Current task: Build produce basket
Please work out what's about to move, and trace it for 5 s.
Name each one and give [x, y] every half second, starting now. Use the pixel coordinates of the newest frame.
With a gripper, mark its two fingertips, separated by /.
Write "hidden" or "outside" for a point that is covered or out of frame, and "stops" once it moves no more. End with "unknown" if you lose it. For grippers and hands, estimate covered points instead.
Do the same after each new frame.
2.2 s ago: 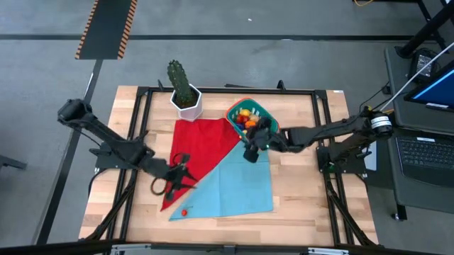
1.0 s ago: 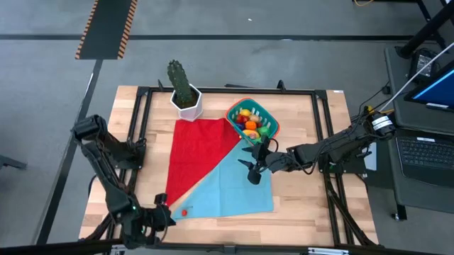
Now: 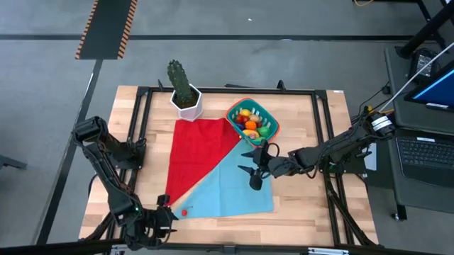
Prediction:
robot's left gripper: [179, 220]/[177, 230] [186, 211]/[185, 220] [186, 211]/[187, 219] [185, 210]/[186, 218] [183, 207]/[184, 215] [183, 207]/[184, 215] [184, 209]/[185, 217] [186, 206]/[187, 214] stops
robot's right gripper: [238, 166]/[241, 156] [238, 184]/[237, 171] [239, 188]/[238, 176] stops

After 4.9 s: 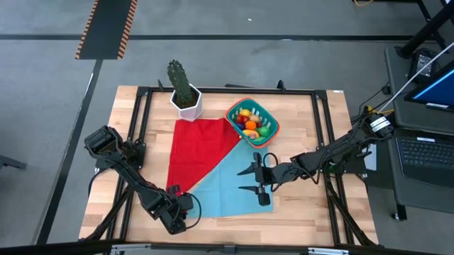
small red cherry: [184, 212] [184, 212] hidden [182, 203] [185, 200] [194, 200] [201, 196] [211, 184] [218, 170] stops
robot's left gripper: [186, 207]/[187, 213] [185, 208]/[186, 213] [186, 208]/[186, 212] [185, 201]/[185, 206] [187, 196]/[187, 201] [197, 197]/[197, 202] [204, 194]/[203, 199] [213, 185]/[212, 189] [220, 167]/[220, 172] stops
robot's right gripper: [239, 188]/[238, 176] [239, 188]/[238, 176] [239, 188]/[238, 176] [239, 189]/[238, 176] [249, 199]/[248, 186] [253, 202]/[251, 189] [253, 202]/[251, 189] [246, 189]/[245, 176] [237, 180]/[237, 168] [222, 175]/[222, 162] [220, 174]/[220, 164]

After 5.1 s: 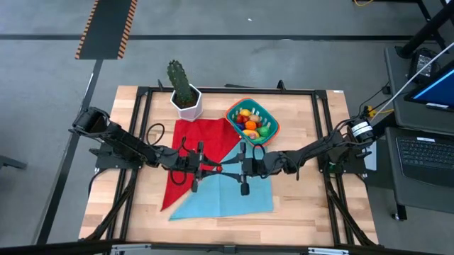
small red cherry: [219, 169] [219, 169] [219, 169] [219, 169] [222, 165] [227, 158] [244, 146] [250, 134] [254, 123] [256, 114] [254, 115]
robot's left gripper: [222, 167]/[221, 171] [222, 167]/[221, 171] [222, 169]/[221, 173] [222, 167]/[221, 175] [212, 169]/[209, 178] [209, 175]/[206, 183] [209, 162]/[209, 170] [205, 138]/[208, 145] [205, 130]/[209, 137] [207, 127]/[210, 133] [207, 127]/[210, 133]
robot's right gripper: [220, 173]/[220, 164] [220, 171]/[220, 165] [220, 169]/[220, 169] [220, 168]/[220, 168] [225, 165]/[225, 165] [227, 158]/[227, 158] [246, 147]/[246, 147] [256, 133]/[256, 133] [254, 123]/[254, 123] [256, 117]/[256, 117] [259, 115]/[259, 115]

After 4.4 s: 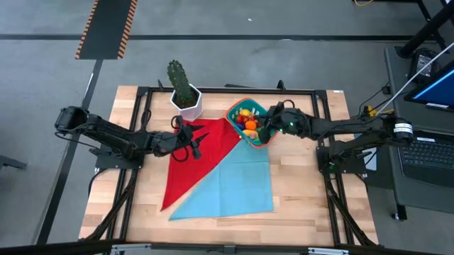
small red cherry: [257, 113] [255, 115] [253, 117] [251, 119] stops
robot's left gripper: [205, 126]/[209, 132] [208, 126]/[211, 133] [207, 127]/[210, 134] [207, 128]/[209, 135] [207, 128]/[209, 135] [206, 128]/[209, 135] [208, 130]/[210, 137] [193, 134]/[194, 141] [181, 129]/[182, 137] [183, 133]/[184, 141] [183, 133]/[184, 140]
robot's right gripper: [254, 117]/[254, 117] [259, 116]/[259, 116] [255, 117]/[255, 117] [252, 119]/[252, 119] [251, 120]/[251, 120] [250, 118]/[251, 117] [249, 119]/[250, 117] [256, 135]/[256, 134] [260, 143]/[260, 141] [263, 148]/[263, 145] [279, 140]/[279, 138]

